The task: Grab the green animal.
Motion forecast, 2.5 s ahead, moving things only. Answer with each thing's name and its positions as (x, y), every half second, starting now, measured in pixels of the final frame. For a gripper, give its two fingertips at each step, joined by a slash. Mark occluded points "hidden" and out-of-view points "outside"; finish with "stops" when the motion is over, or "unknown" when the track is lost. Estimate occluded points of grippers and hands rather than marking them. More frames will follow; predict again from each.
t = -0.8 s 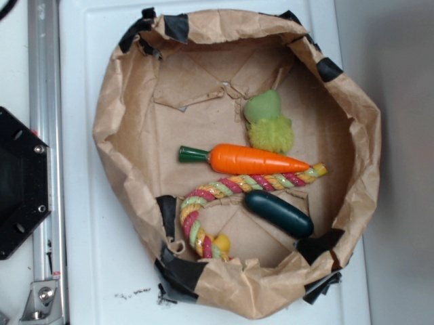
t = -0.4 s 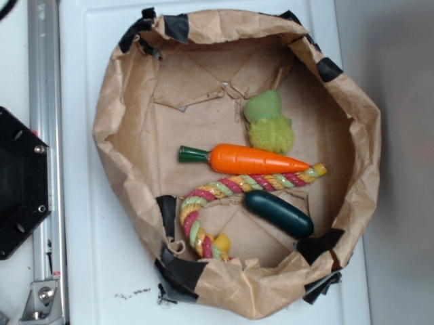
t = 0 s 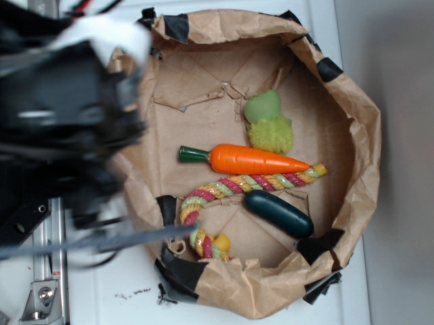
green plush animal: (269, 123) (269, 124) (269, 125) (247, 123) (198, 110) (184, 96)
orange toy carrot: (244, 159) (243, 159) (242, 159) (224, 151) (193, 150) (193, 150)
black robot gripper: (71, 179)/(78, 102) (160, 167)/(157, 104) (249, 154)/(236, 106) (256, 151)/(251, 114) (199, 145)/(206, 99) (180, 142)/(191, 84)

